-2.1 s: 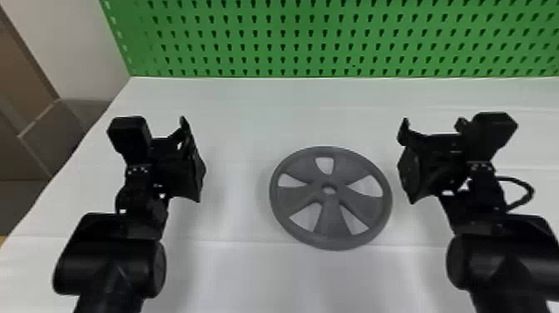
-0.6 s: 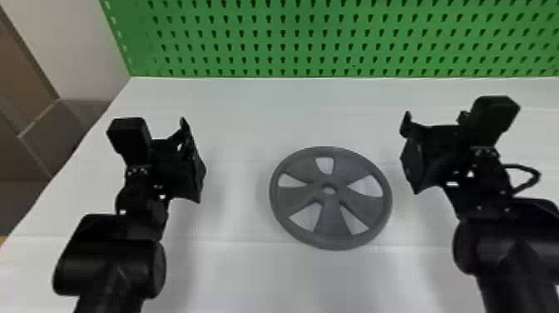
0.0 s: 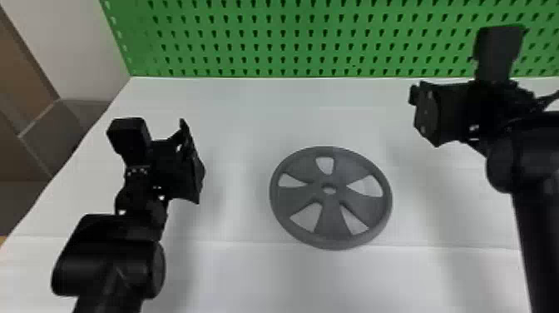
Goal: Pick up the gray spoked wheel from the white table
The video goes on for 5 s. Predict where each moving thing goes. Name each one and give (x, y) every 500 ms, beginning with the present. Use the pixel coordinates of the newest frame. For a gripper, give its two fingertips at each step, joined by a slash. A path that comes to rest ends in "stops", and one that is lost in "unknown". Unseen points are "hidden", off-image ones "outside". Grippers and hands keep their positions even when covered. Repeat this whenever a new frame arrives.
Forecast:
robot's left gripper: (151, 126)/(187, 124) (153, 126)/(189, 125) (156, 126)/(192, 125) (161, 120)/(196, 120) (163, 118)/(198, 119) (163, 116)/(199, 118) (162, 116)/(198, 118) (164, 115)/(199, 118) (166, 114)/(201, 117) stops
robot's right gripper: (416, 90)/(468, 87) (422, 82)/(475, 76) (424, 102)/(473, 101) (428, 119)/(477, 118) (421, 139)/(468, 138) (421, 150)/(467, 148) (422, 154)/(468, 151) (409, 168)/(453, 164) (391, 174)/(434, 171) (371, 170)/(412, 167) (362, 167)/(400, 162)

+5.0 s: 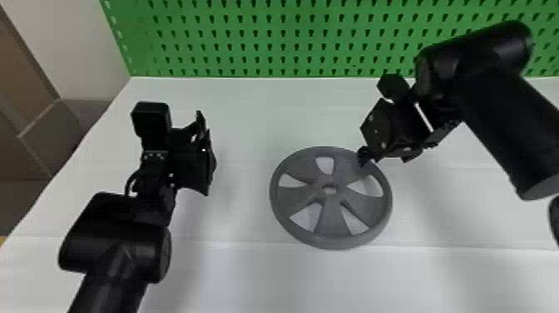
robot's right gripper: (362, 167)/(400, 162) (363, 167)/(402, 160) (361, 168)/(398, 160) (362, 172)/(397, 165) (361, 177)/(396, 170) (362, 182)/(397, 175) (365, 188)/(397, 181) (370, 187)/(394, 182) (375, 186)/(394, 182) (383, 185)/(387, 184) (384, 185)/(388, 184)

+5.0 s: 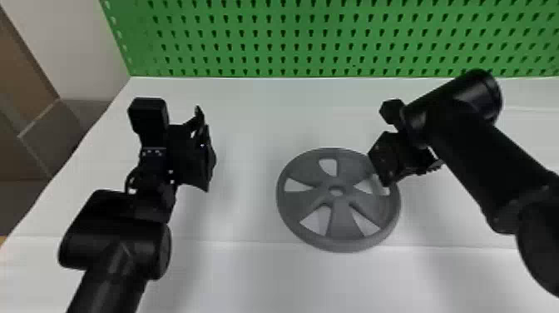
gray spoked wheel: (338, 199) (336, 198) (341, 167) (344, 119) (353, 95) (362, 93) (368, 91) (374, 89) (372, 93) (369, 99) (366, 103)
robot's left gripper: (166, 109)/(202, 111) (165, 110)/(200, 112) (161, 114)/(197, 116) (146, 116)/(183, 116) (146, 117)/(182, 117) (144, 118)/(181, 117) (144, 116)/(181, 115) (146, 115)/(183, 115) (149, 118)/(185, 117) (153, 121)/(189, 120) (154, 123)/(189, 121)
robot's right gripper: (384, 185)/(388, 184) (382, 183)/(386, 182) (387, 156)/(391, 155) (393, 118)/(397, 118) (400, 100)/(404, 101) (413, 97)/(417, 97) (416, 88)/(421, 88) (434, 93)/(439, 93) (442, 105)/(448, 105) (431, 107)/(437, 107) (430, 109)/(435, 109)

